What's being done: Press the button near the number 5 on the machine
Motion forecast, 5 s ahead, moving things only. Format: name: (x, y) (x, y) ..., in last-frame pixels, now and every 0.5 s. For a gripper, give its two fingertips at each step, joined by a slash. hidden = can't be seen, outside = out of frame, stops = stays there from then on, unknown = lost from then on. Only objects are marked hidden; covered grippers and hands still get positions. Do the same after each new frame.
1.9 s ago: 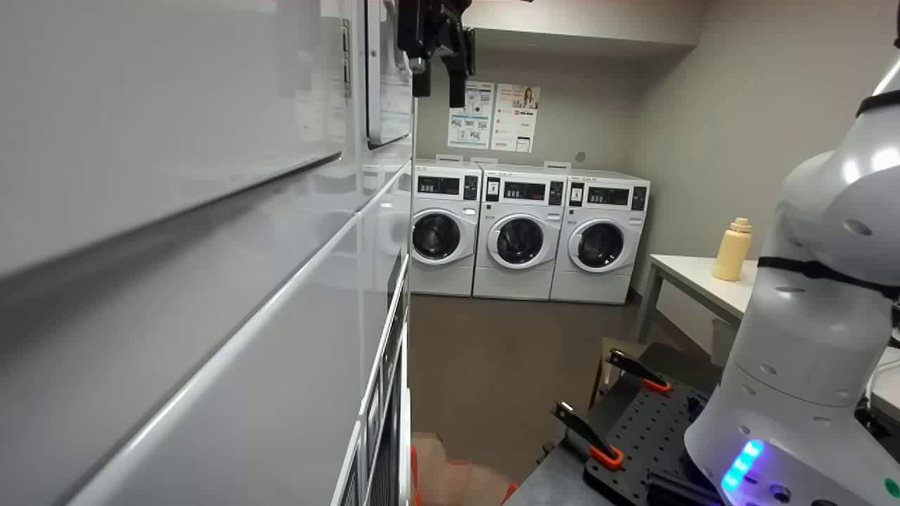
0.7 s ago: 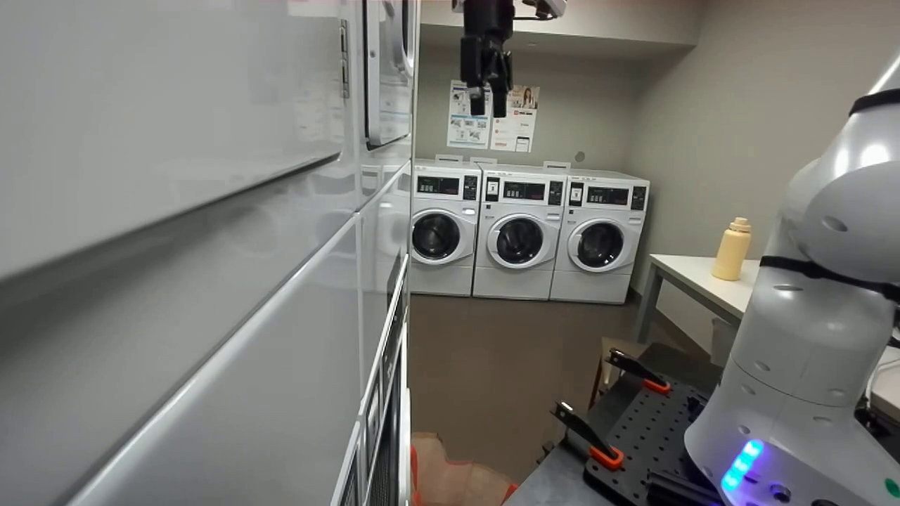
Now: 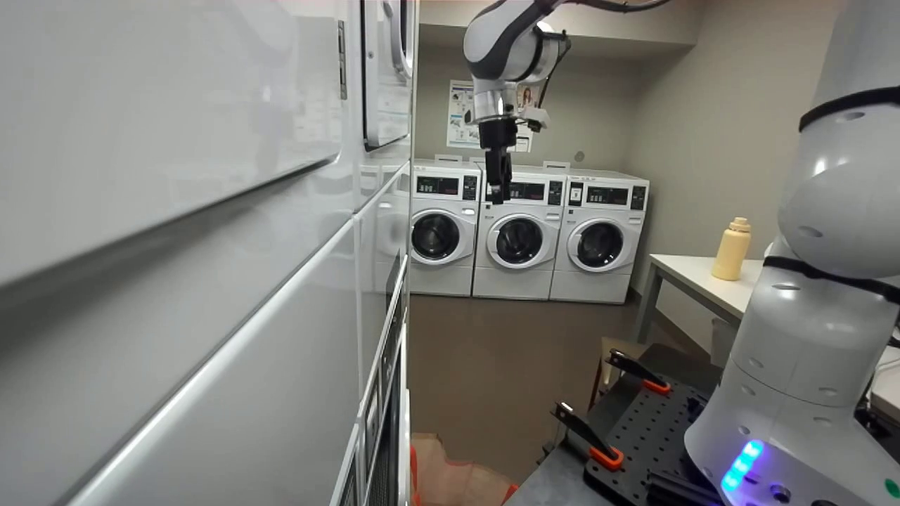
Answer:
gripper: (505, 200)/(499, 204) (484, 258)/(486, 264) (478, 292)/(484, 301) (478, 324)/(483, 341) (479, 326)/(480, 345) (481, 334)/(485, 354) (476, 355)/(479, 377) (461, 379)/(461, 389) (446, 389)/(446, 389) (434, 393)/(434, 393) (424, 396)/(424, 397)

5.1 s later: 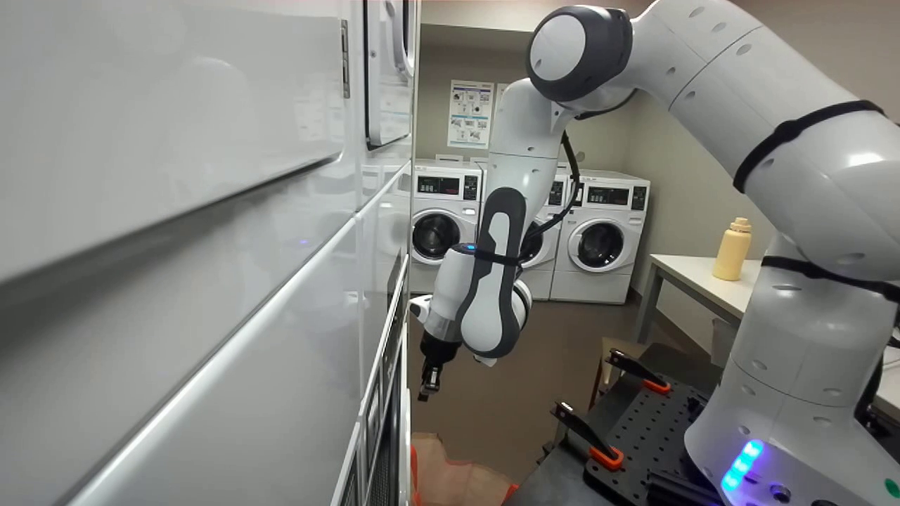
gripper: (423, 397)/(423, 397) (401, 395)/(401, 395) (391, 388)/(391, 388) (391, 388)/(391, 388) (392, 386)/(391, 386) (391, 388)/(391, 388) (391, 383)/(391, 383) (391, 378)/(391, 378) (399, 394)/(399, 394) (417, 399)/(416, 400) (397, 385)/(397, 385)

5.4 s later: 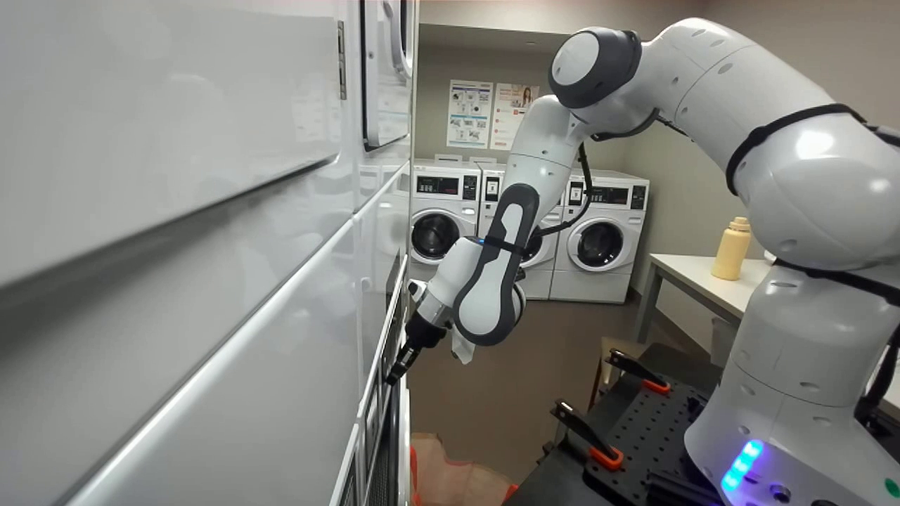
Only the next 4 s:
gripper: (391, 380)/(391, 381) (395, 385)/(394, 386) (406, 396)/(406, 396) (391, 390)/(391, 391) (391, 391)/(391, 391) (421, 411)/(421, 412) (473, 411)/(473, 411) (485, 359)/(485, 359) (481, 310)/(481, 310)

